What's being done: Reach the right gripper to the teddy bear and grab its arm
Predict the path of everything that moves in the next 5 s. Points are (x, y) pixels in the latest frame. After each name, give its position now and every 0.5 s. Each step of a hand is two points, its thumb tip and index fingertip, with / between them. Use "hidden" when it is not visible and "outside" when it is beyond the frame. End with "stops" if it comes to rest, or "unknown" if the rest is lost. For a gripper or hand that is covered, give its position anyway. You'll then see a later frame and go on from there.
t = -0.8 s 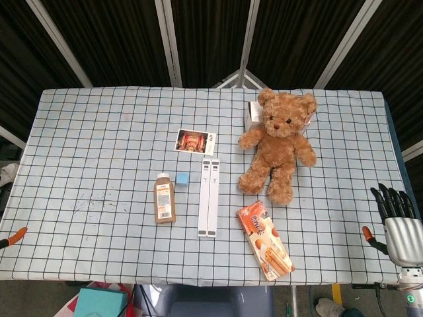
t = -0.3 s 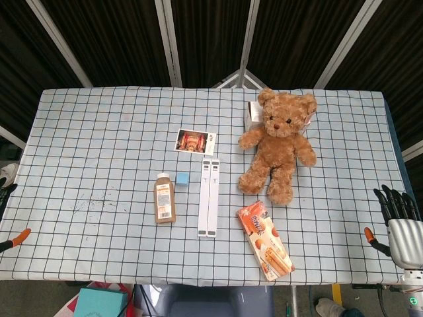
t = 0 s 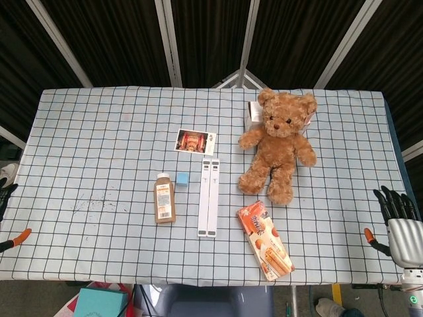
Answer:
left robot hand: (30, 229)/(18, 184) (30, 229)/(17, 184) (27, 228)/(5, 186) (23, 227)/(0, 187) (22, 226)/(0, 187) (23, 226)/(0, 187) stops
right robot hand: (366, 229)/(374, 190) (349, 217)/(361, 182) (326, 187)/(336, 158) (309, 168)/(318, 145) (302, 162)/(311, 142) (301, 158)/(310, 145) (300, 150)/(307, 139) (300, 150)/(307, 139) (298, 152)/(305, 140) (301, 152)/(307, 141) (303, 153)/(309, 143)

